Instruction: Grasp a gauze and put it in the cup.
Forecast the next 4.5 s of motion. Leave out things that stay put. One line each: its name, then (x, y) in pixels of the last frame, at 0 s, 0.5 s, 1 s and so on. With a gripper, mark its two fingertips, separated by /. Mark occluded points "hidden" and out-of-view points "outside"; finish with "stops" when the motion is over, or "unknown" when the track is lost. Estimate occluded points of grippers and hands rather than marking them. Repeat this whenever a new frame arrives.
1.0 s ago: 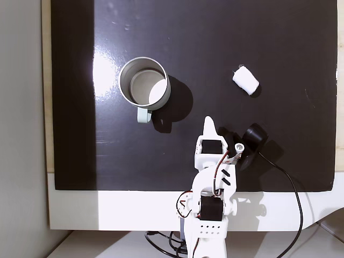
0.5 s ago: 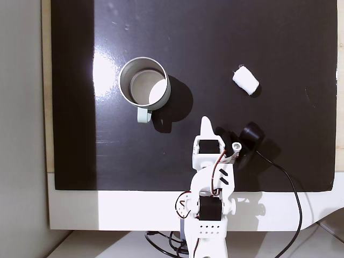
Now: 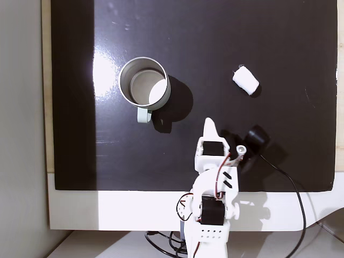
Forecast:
white gauze roll: (246, 80) (246, 80) (246, 80) (246, 80) (246, 80) (241, 85) (235, 84) (207, 83) (155, 86) hidden
white robot gripper: (208, 118)/(209, 121) (236, 108)/(235, 113) (242, 98)/(236, 108) (247, 87)/(237, 103) (253, 77)/(238, 98) (249, 80)/(240, 92) (243, 79)/(235, 92) (214, 79)/(209, 91) (162, 81)/(160, 93) (139, 80)/(139, 93)

